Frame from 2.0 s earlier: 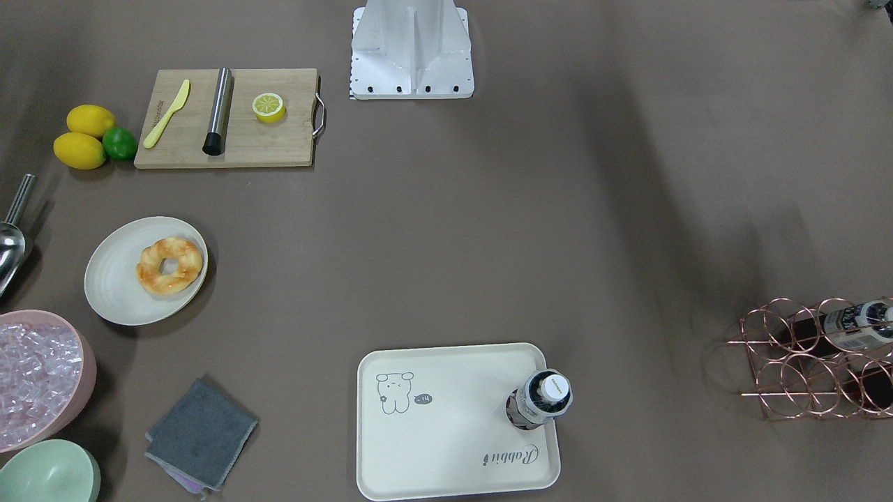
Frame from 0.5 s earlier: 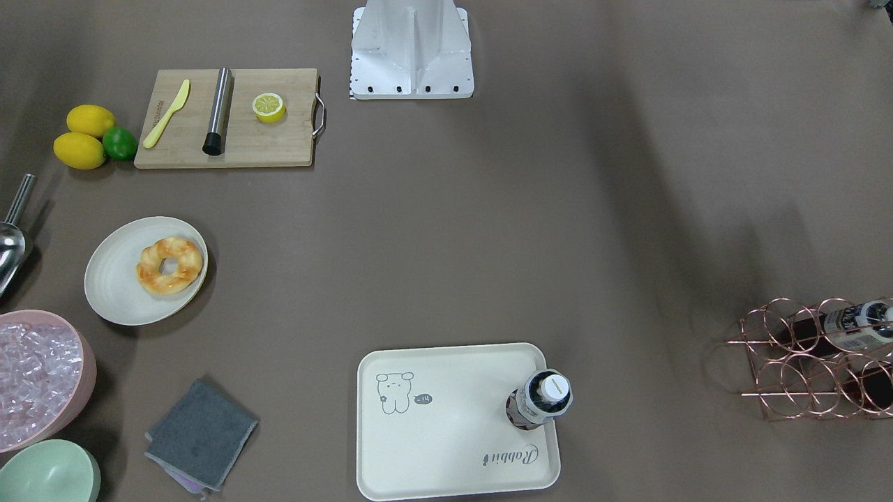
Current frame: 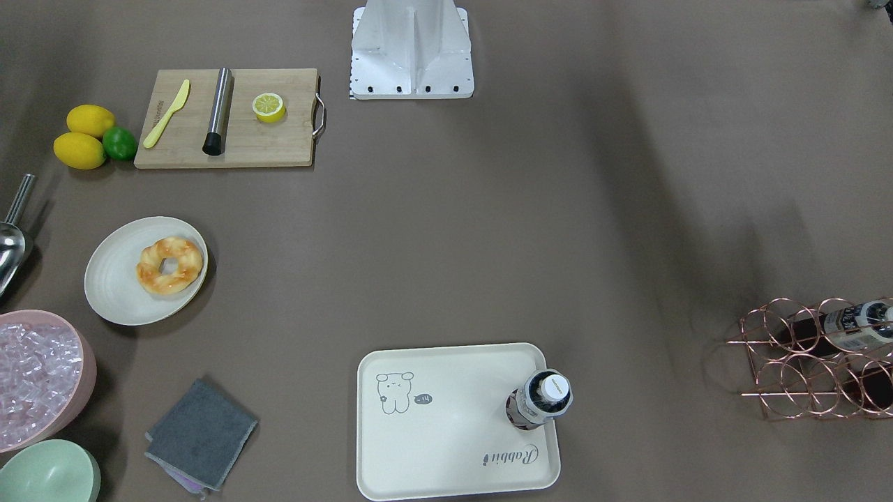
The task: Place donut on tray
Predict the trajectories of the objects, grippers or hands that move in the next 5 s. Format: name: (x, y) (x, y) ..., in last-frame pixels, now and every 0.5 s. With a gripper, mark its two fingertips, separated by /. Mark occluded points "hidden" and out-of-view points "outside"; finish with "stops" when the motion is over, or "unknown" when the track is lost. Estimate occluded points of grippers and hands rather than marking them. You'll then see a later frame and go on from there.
left gripper: outside outside outside outside outside outside outside (46, 213)/(39, 211) (88, 232)/(81, 229) (114, 244)/(107, 242) (116, 247)/(111, 246)

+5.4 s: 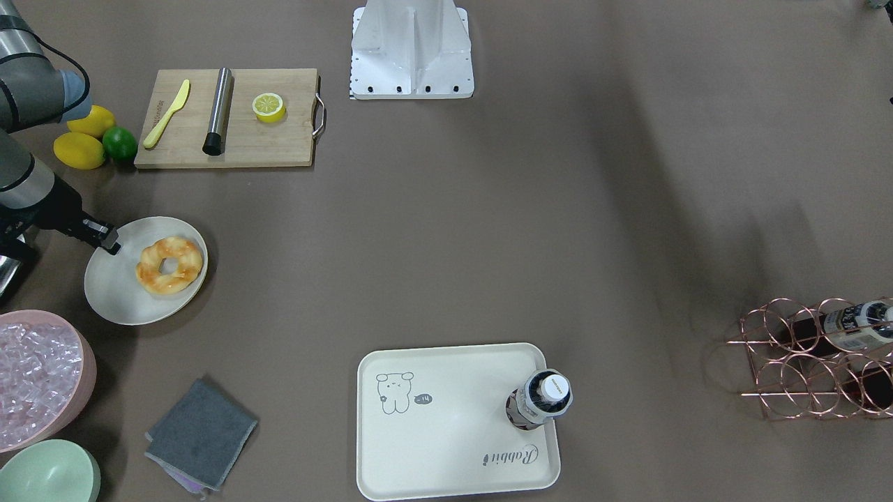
white round plate: (147, 271) (166, 271) (244, 314) (327, 361) (398, 398) (429, 404) (434, 409) (438, 414) stops
golden donut: (169, 265) (188, 262) (267, 308) (349, 356) (420, 395) (450, 404) (455, 410) (459, 416) stops
left gripper: (117, 250)/(113, 250) (128, 254)/(123, 254) (206, 286)/(202, 286) (289, 321)/(286, 320) (363, 348)/(360, 347) (401, 353)/(397, 351) (404, 363)/(396, 357) (407, 373)/(395, 363) (314, 329)/(303, 321) (192, 269)/(183, 264) outside

